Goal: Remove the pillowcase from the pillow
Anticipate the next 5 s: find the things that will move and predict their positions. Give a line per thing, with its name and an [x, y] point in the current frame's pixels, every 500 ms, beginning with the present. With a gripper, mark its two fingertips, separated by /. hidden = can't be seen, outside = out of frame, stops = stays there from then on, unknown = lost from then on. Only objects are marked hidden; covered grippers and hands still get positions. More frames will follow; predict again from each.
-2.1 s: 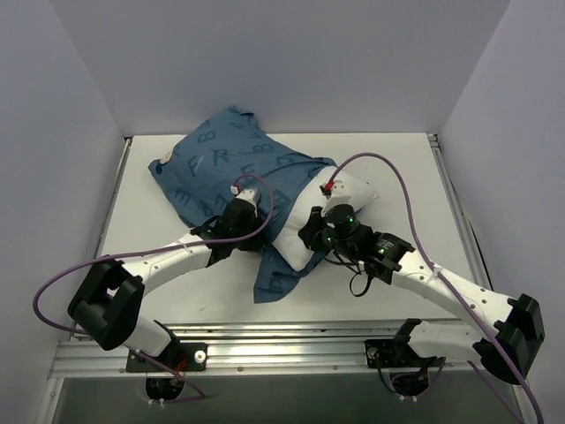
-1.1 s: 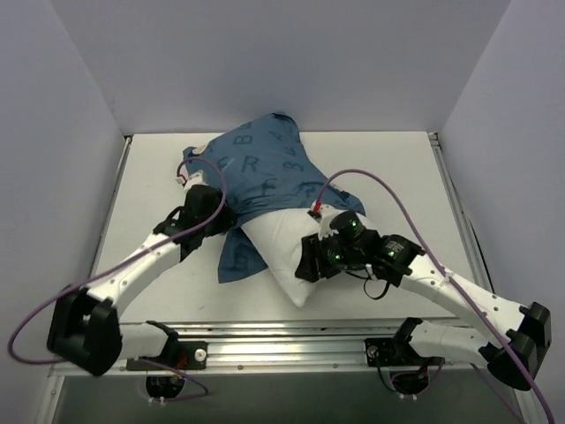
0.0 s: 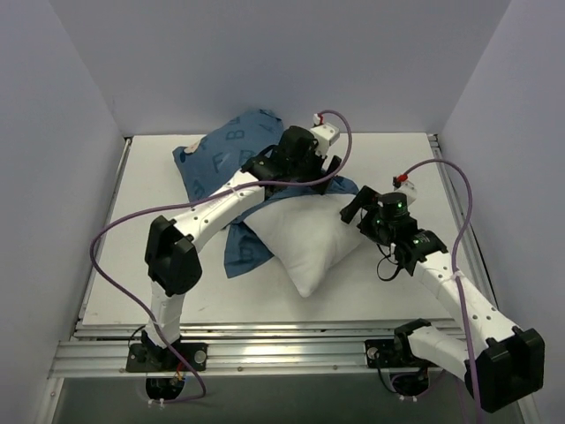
white pillow: [269, 201] [265, 198] [277, 212] [291, 228] [290, 230] [290, 231] [290, 230] [291, 227] [295, 235] [263, 238] [263, 238]
blue lettered pillowcase: [248, 177] [240, 173] [240, 190] [241, 211] [238, 206] [237, 201] [237, 198] [237, 195] [251, 194] [245, 185] [241, 186]
robot's left gripper: [307, 165]/[332, 181] [311, 182]/[312, 182] [276, 159]/[276, 159] [248, 152]/[249, 152] [232, 143]/[260, 143] [216, 200]/[246, 201] [217, 226]/[245, 226] [225, 225]/[247, 224] [218, 210]/[218, 210] [186, 207]/[186, 207] [184, 208]/[207, 196]
robot's right gripper: [342, 211]/[367, 225] [336, 215]/[336, 215] [347, 221]/[347, 221] [370, 226]/[370, 226] [351, 222]/[377, 227] [300, 215]/[330, 205] [268, 234]/[292, 217] [279, 224]/[279, 224] [296, 227]/[296, 226] [336, 227]/[336, 227] [289, 236]/[316, 223]

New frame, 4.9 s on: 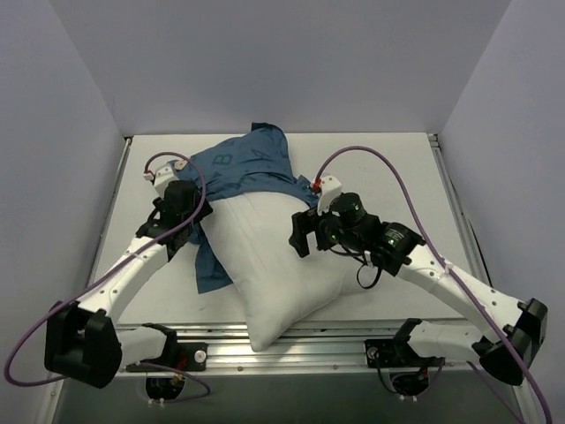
white pillow: [263, 238] [263, 238] [256, 238] [274, 255] [295, 262] [309, 246] [310, 246] [312, 247] [312, 246] [319, 251] [335, 265]
blue lettered pillowcase: [242, 185] [232, 193] [222, 194] [225, 211] [231, 217] [230, 222] [237, 223] [240, 223] [240, 221] [245, 223] [257, 231]
robot's left gripper: [185, 212]/[204, 201] [216, 157]/[245, 163] [246, 172]/[246, 172] [231, 158]/[231, 158] [237, 163]/[239, 163] [197, 165]/[224, 159] [191, 209]/[219, 203] [210, 229]/[234, 224] [212, 228]/[232, 223] [207, 225]/[210, 224] [211, 209]/[216, 206]
robot's right gripper: [291, 240]/[317, 226] [264, 215]/[291, 206] [261, 214]/[261, 214] [276, 230]/[276, 230] [307, 230]/[307, 230] [312, 216]/[329, 210] [276, 226]/[302, 204] [261, 247]/[279, 224] [268, 233]/[268, 233] [280, 230]/[280, 230] [315, 227]/[315, 227]

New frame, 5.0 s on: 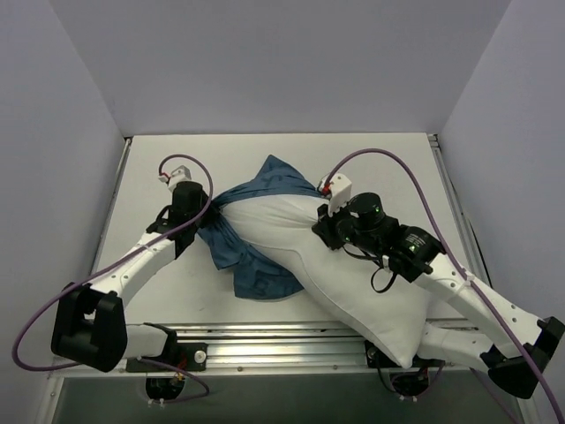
white pillow: [335, 265] [331, 264] [330, 261] [331, 257] [333, 238] [349, 217] [348, 220] [349, 225] [356, 244] [361, 243] [373, 224]
blue lettered pillowcase: [257, 231] [258, 227] [263, 222] [265, 214] [257, 213] [255, 221] [263, 222] [268, 223] [237, 237] [220, 221] [175, 161]
robot's left gripper: [211, 209]/[216, 206] [220, 209]/[225, 207] [215, 209]/[220, 207] [213, 210]/[218, 209] [214, 211]/[218, 209] [209, 209]/[225, 201] [217, 217]/[241, 210] [237, 224]/[238, 224] [195, 221]/[195, 221] [173, 201]/[174, 201] [142, 94]/[145, 92]
robot's right gripper: [315, 227]/[315, 227] [309, 231]/[320, 224] [261, 246]/[284, 218] [259, 253]/[273, 228] [278, 223]/[278, 222] [296, 204]/[296, 204] [291, 207]/[291, 207] [287, 211]/[287, 211] [306, 217]/[306, 217] [326, 207]/[327, 207] [350, 168]/[351, 168]

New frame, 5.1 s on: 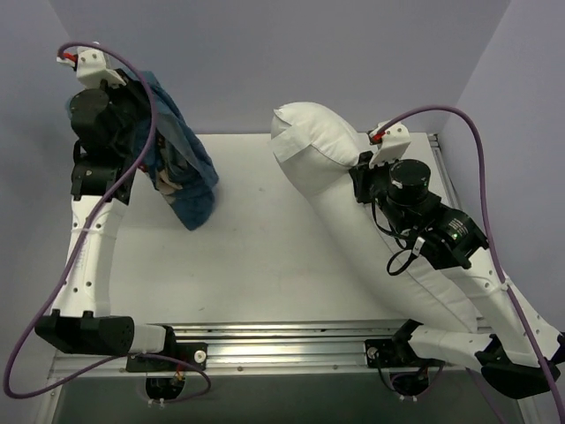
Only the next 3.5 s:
white pillow: [375, 221] [375, 224] [379, 224] [373, 221] [360, 221] stops
blue lettered pillowcase: [168, 152] [169, 201] [192, 229] stops
robot's left gripper: [137, 85]/[142, 83] [142, 94]/[151, 96] [240, 201]/[249, 202] [166, 196]/[199, 188] [140, 215]/[174, 206] [71, 217]/[114, 201] [27, 247]/[73, 226] [18, 262]/[62, 239]
robot's right gripper: [351, 169]/[352, 169] [355, 171]/[356, 171] [356, 171]/[356, 171] [322, 169]/[322, 169] [307, 148]/[338, 146] [423, 141]/[466, 155] [464, 181]/[508, 199] [467, 190]/[510, 208]

